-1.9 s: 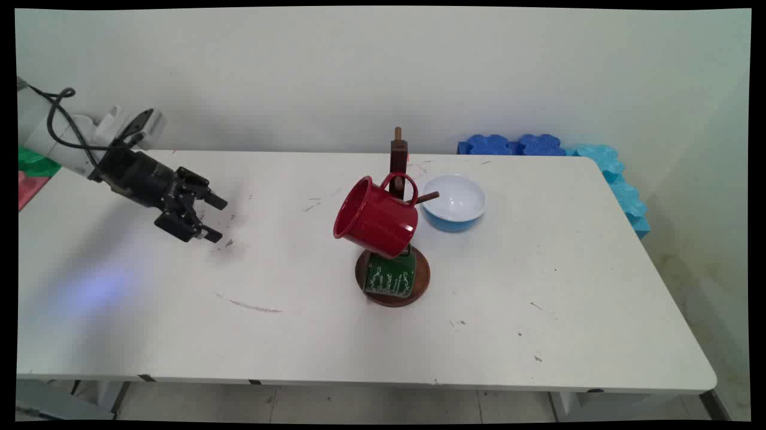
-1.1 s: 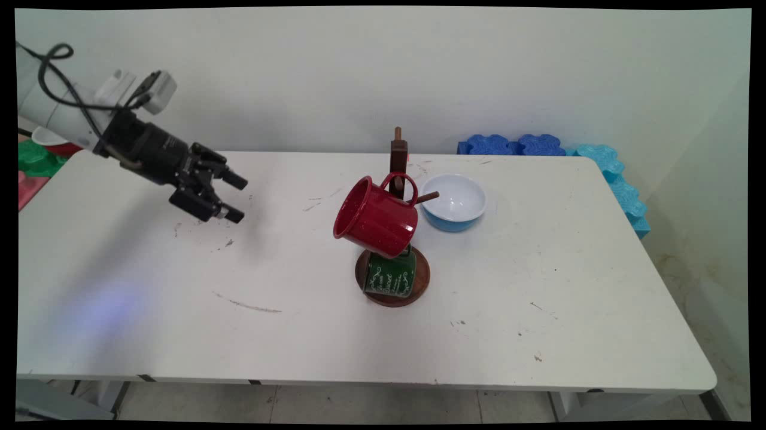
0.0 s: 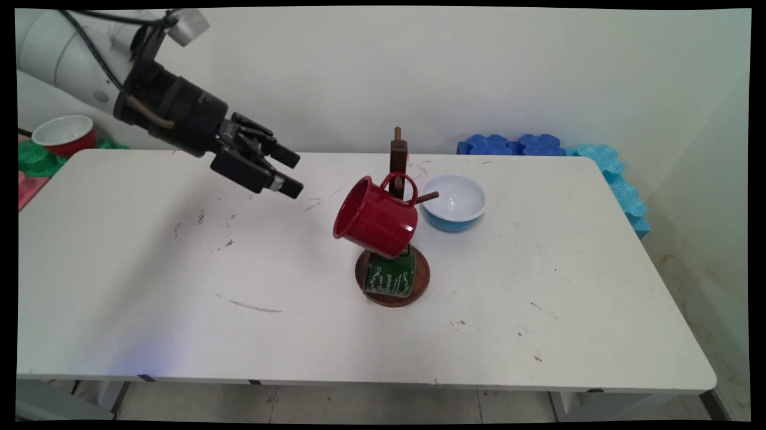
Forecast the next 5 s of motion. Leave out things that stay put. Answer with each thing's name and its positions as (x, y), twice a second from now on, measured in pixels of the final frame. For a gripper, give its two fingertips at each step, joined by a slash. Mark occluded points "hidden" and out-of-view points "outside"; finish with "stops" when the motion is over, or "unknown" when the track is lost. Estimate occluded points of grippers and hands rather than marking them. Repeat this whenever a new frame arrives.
black robot gripper: (300, 191)/(298, 161) (321, 190)/(315, 162) (338, 201)/(330, 175) (354, 222)/(347, 196) (368, 238)/(362, 213) (379, 240)/(372, 216) (388, 236)/(381, 219) (394, 229)/(389, 222) (395, 224)/(392, 219) stops

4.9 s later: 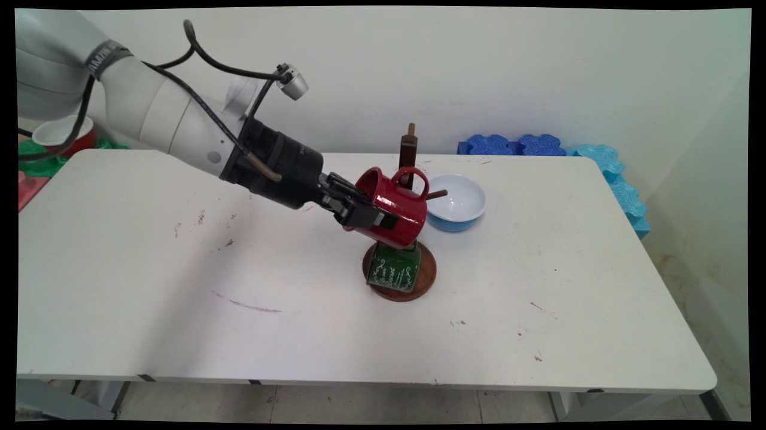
red mug: (388, 208) (387, 202) (385, 200) (384, 199) (382, 200) (379, 205) (368, 207) (347, 199) (319, 186) (295, 170) (287, 164)
black robot gripper: (396, 222)/(393, 217) (394, 217)/(390, 212) (392, 215)/(388, 210) (390, 214)/(386, 209) (388, 216)/(385, 211) (383, 221)/(379, 216) (369, 224)/(367, 218) (345, 217)/(344, 211) (315, 202)/(314, 197) (291, 187)/(291, 182) (282, 183)/(283, 178)

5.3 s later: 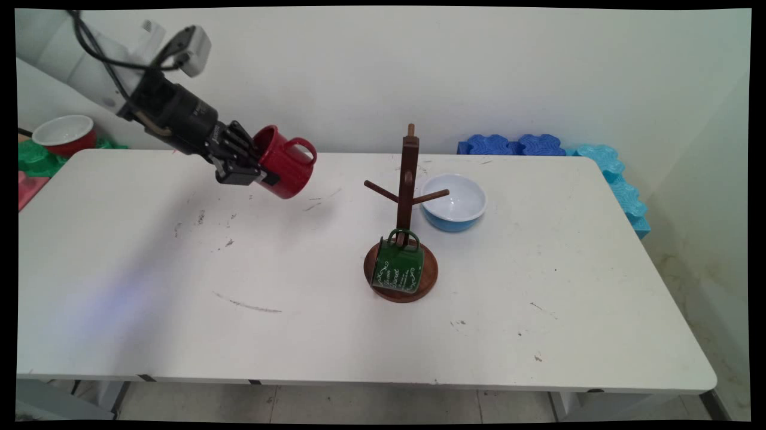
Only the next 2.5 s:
red mug: (283, 161) (293, 164) (302, 170) (306, 182) (310, 190) (312, 190)
black robot gripper: (278, 180)/(279, 176) (289, 183)/(290, 178) (297, 188)/(298, 183) (301, 200)/(304, 196) (305, 208)/(307, 203) (308, 208)/(310, 203)

